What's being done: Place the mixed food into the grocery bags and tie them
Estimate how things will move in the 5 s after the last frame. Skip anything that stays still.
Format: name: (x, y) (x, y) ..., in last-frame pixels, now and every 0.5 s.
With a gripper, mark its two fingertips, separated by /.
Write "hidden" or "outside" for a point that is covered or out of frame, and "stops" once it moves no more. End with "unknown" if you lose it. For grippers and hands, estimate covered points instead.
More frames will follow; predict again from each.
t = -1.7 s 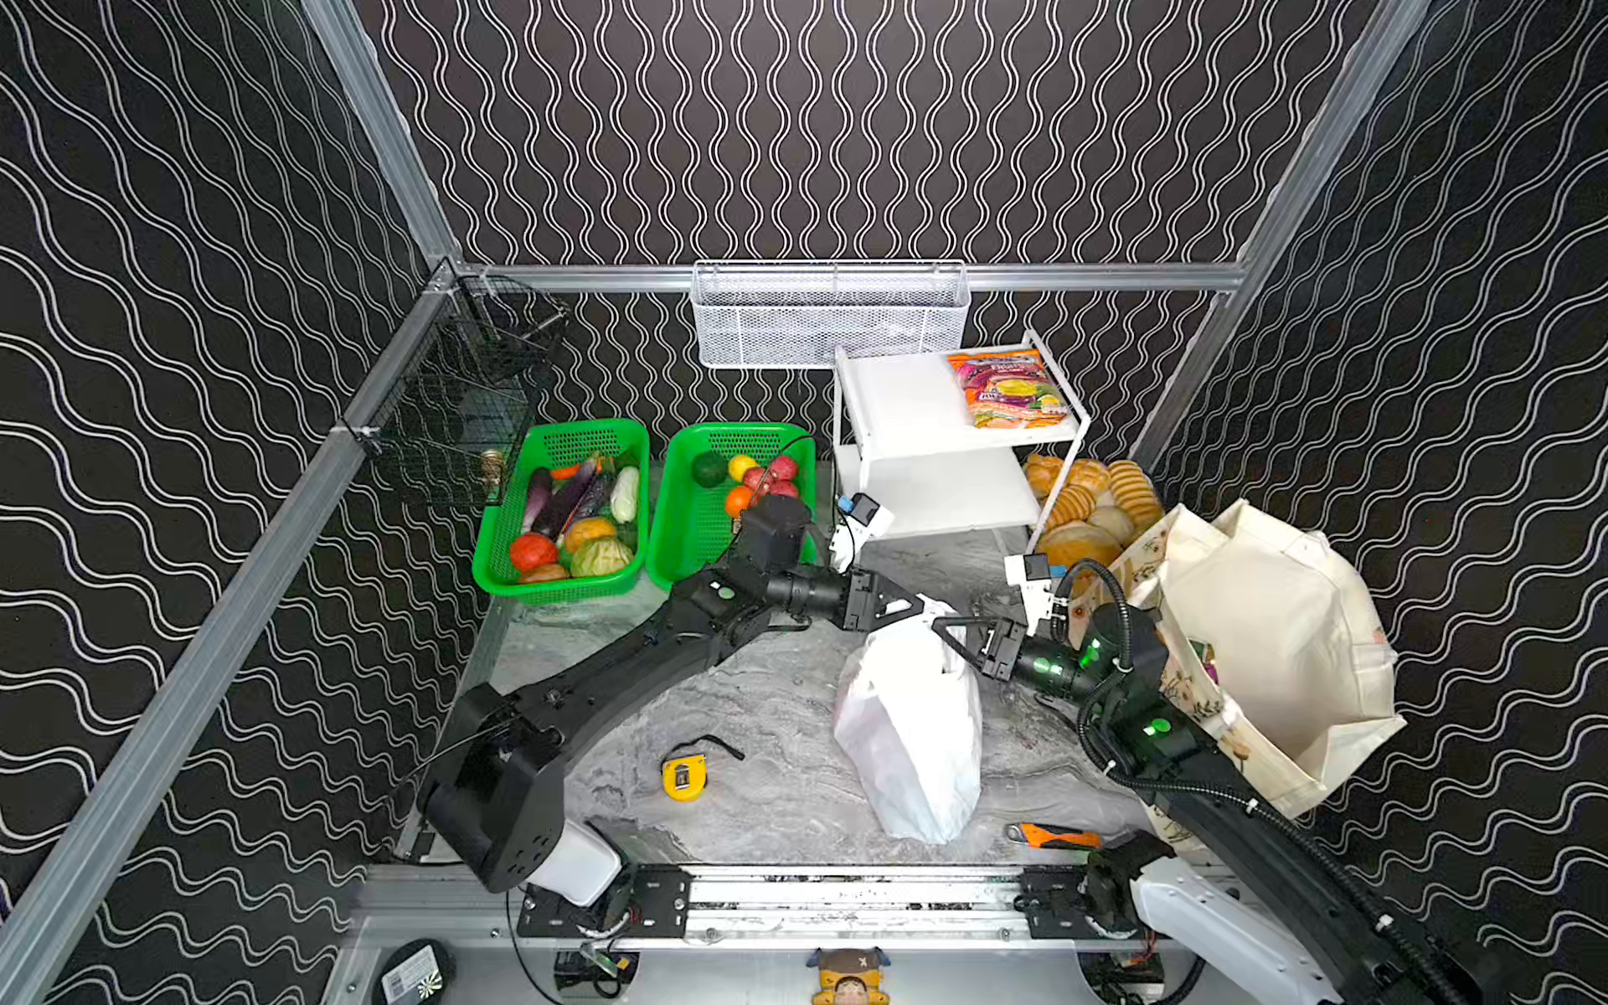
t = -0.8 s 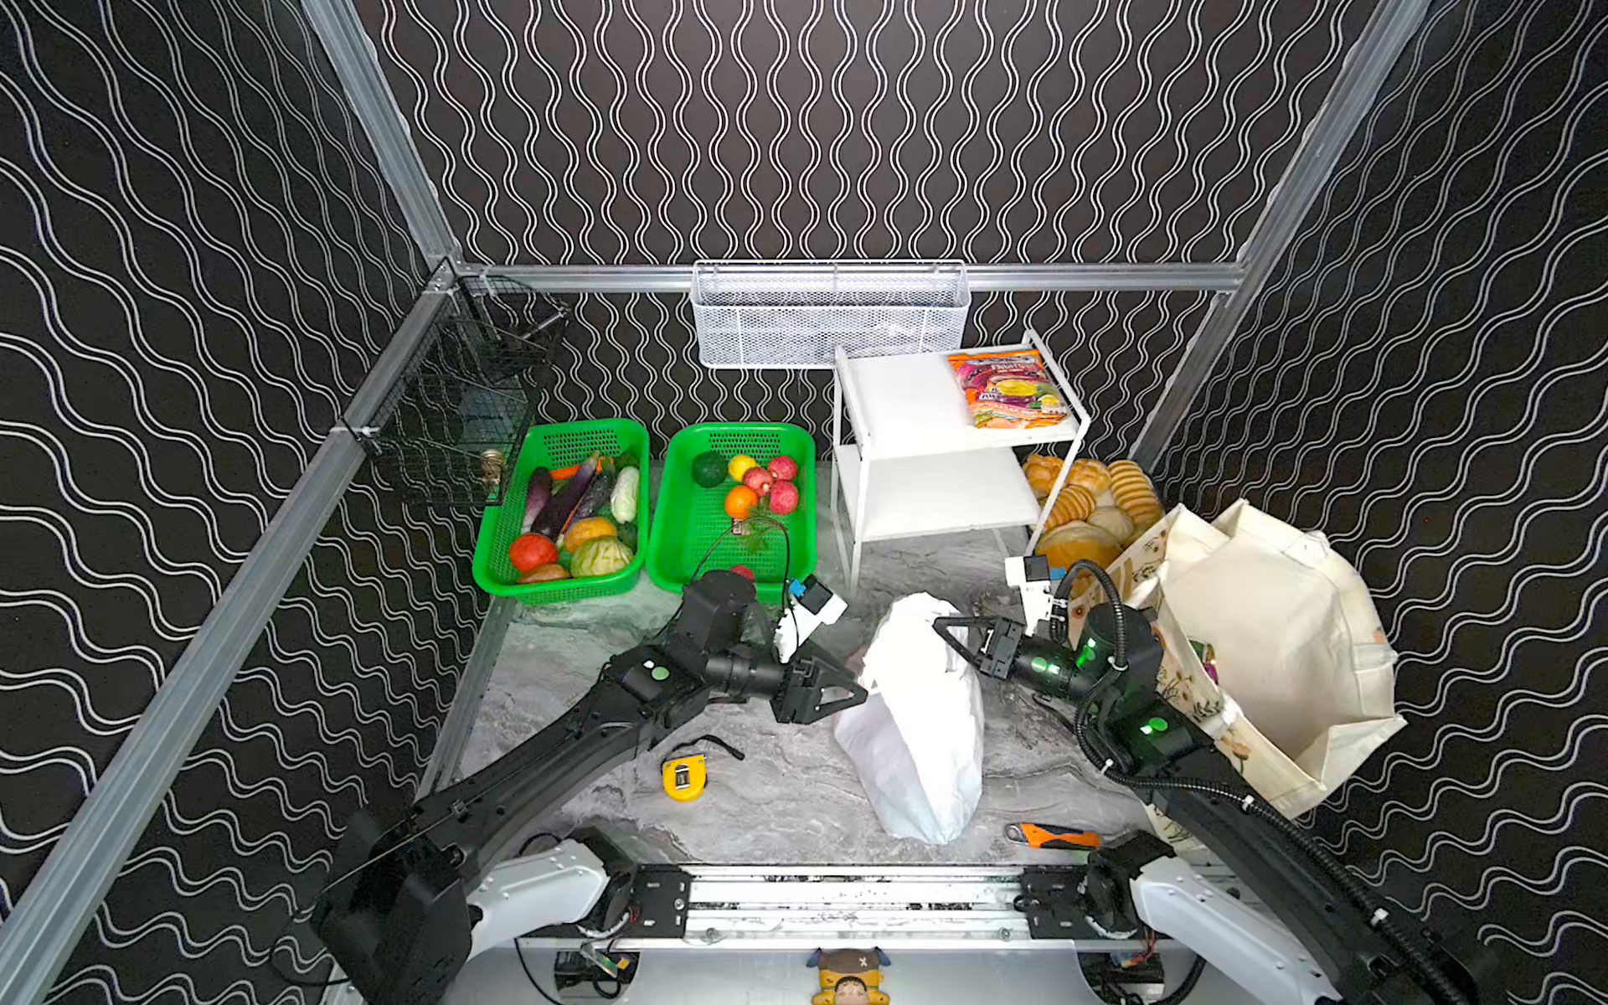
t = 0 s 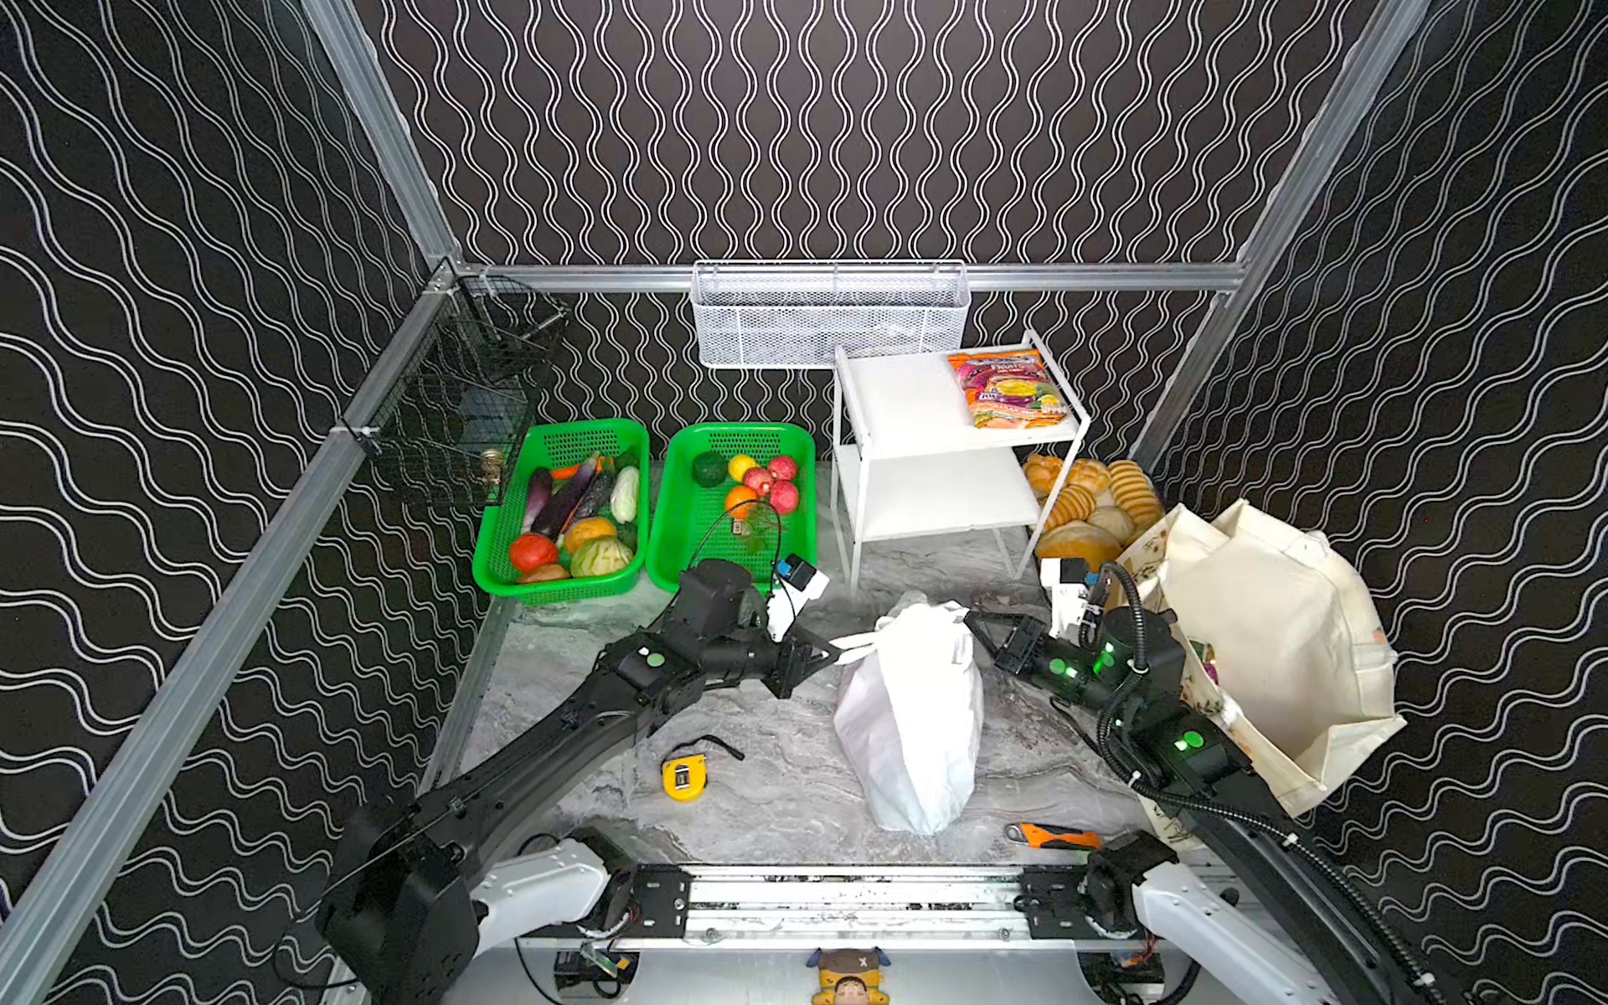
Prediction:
white plastic bag: (909, 716) (893, 698) (878, 692) (872, 692) (874, 691) (874, 691) (872, 688) (872, 684) (868, 690) (861, 703) (855, 709)
left gripper: (837, 648)/(837, 658) (779, 664)/(777, 674) (752, 671)/(749, 684) (756, 674)/(754, 687) (764, 676)/(761, 688) (771, 671)/(766, 683) (807, 663)/(799, 678) (755, 668)/(749, 686) (725, 681)/(721, 705) (732, 679)/(724, 708) (777, 677)/(769, 698)
right gripper: (965, 613)/(967, 623) (988, 631)/(991, 641) (982, 638)/(985, 648) (959, 637)/(961, 647) (952, 633)/(955, 646) (937, 643)/(940, 651) (937, 633)/(940, 643) (969, 606)/(973, 617) (982, 593)/(986, 603) (988, 574)/(993, 592) (912, 624)/(917, 642)

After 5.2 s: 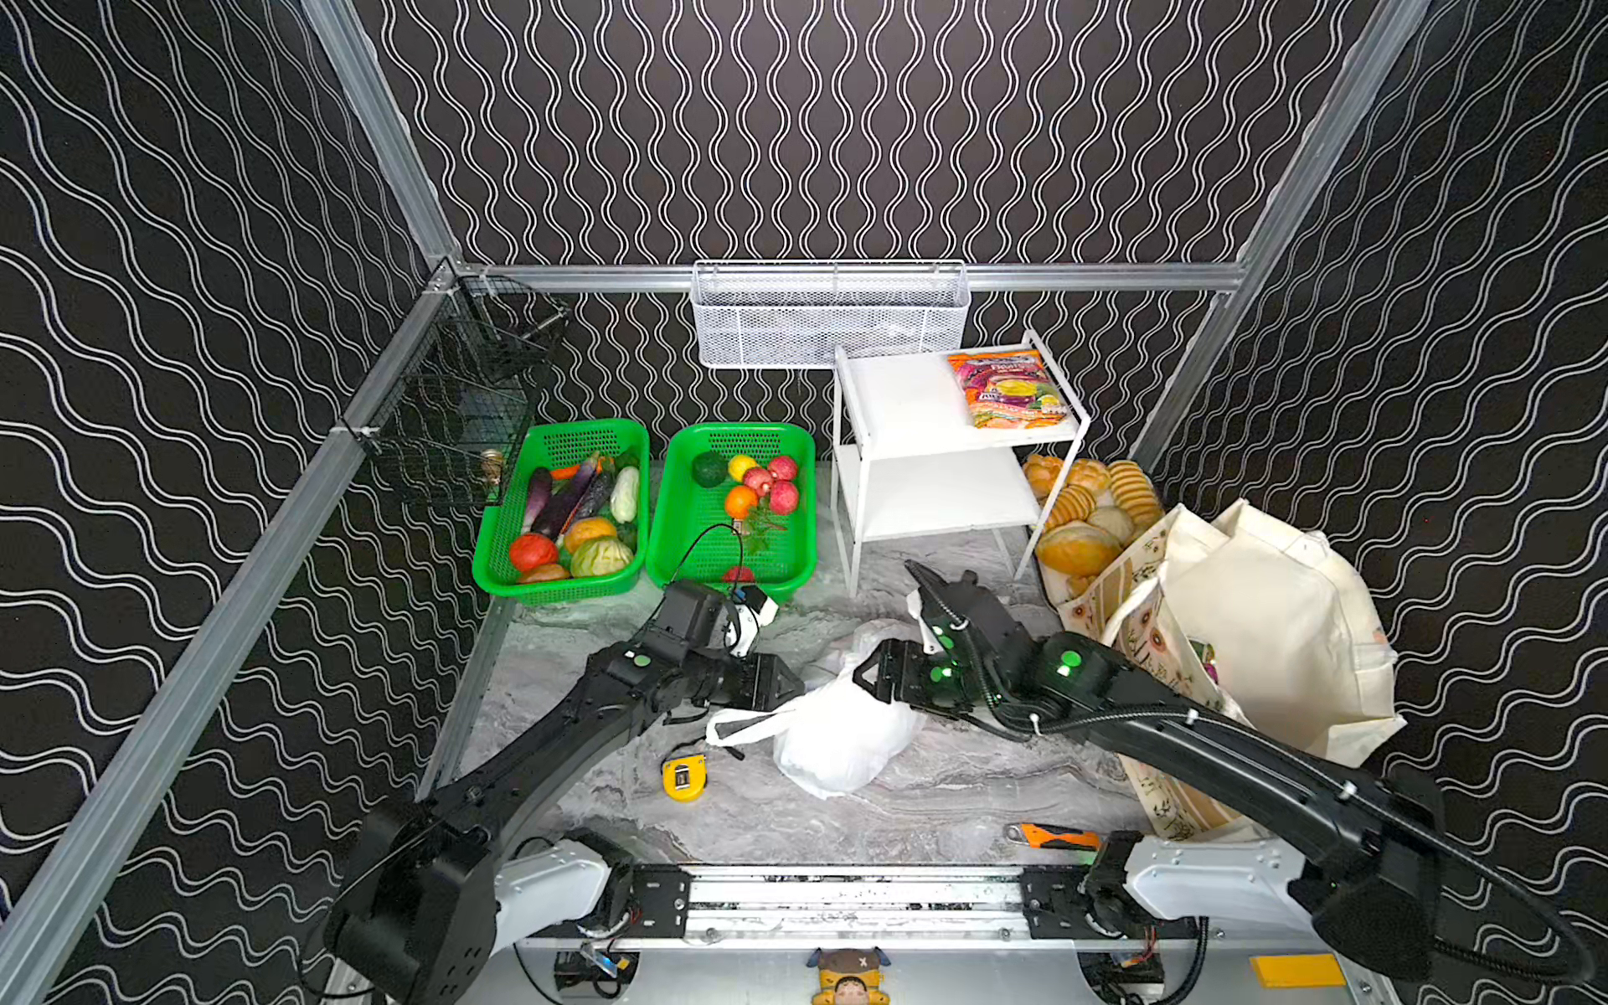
white plastic bag: (852, 711) (862, 701) (852, 691) (847, 681) (1049, 568) (1251, 455) (1241, 532) (1244, 587) (1247, 631) (1242, 645) (1243, 648)
left gripper: (804, 681)/(799, 696) (849, 736)/(847, 749) (799, 688)/(786, 719) (761, 691)/(751, 726) (778, 681)/(765, 714) (794, 671)/(779, 701) (807, 673)/(790, 703) (810, 676)/(792, 705) stops
right gripper: (857, 666)/(859, 681) (857, 633)/(859, 651) (837, 643)/(842, 676) (837, 641)/(847, 671) (1035, 565)/(1040, 599) (1234, 490)/(1234, 528) (1212, 556)/(1212, 590) (1229, 587)/(1234, 616) (1222, 592)/(1231, 617) (1222, 581)/(1236, 606) (1203, 598)/(1219, 621)

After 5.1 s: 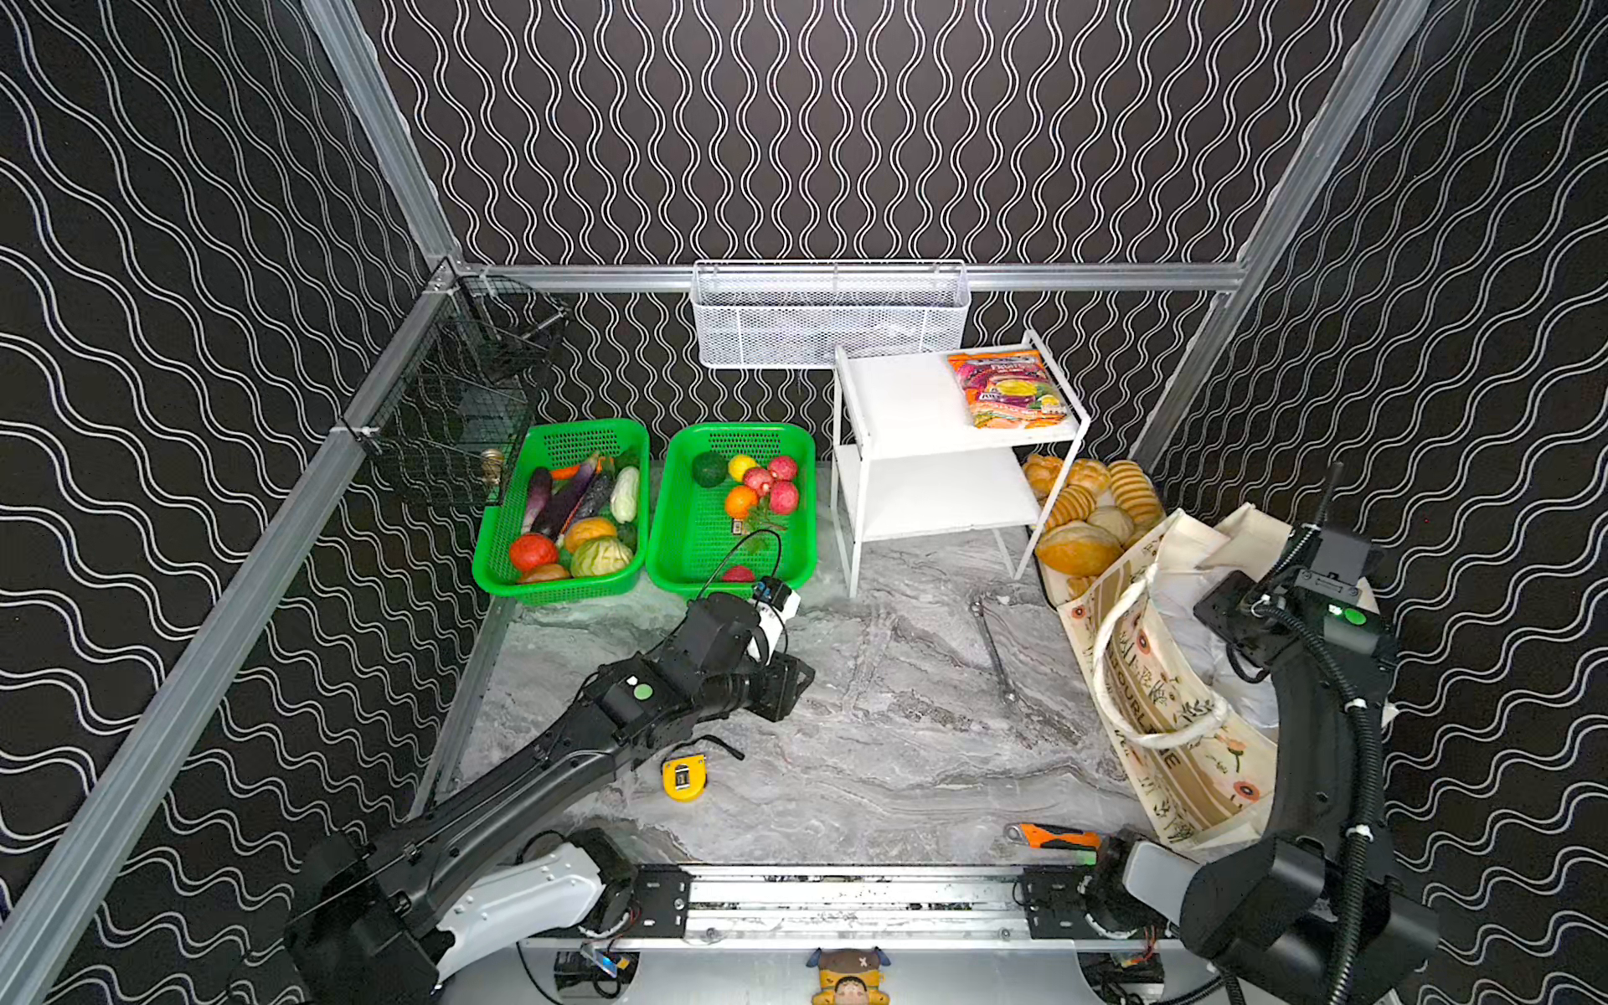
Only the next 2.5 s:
left gripper: (817, 671)/(799, 696) (786, 655)/(773, 688) (727, 647)/(727, 678) (645, 628)/(678, 635) (627, 613)/(678, 620) (613, 600)/(678, 608)
right gripper: (1198, 603)/(1214, 626) (1086, 531)/(1094, 567) (981, 624)/(990, 657) (1029, 623)/(1033, 657) (1035, 612)/(1045, 638) (1040, 603)/(1055, 623)

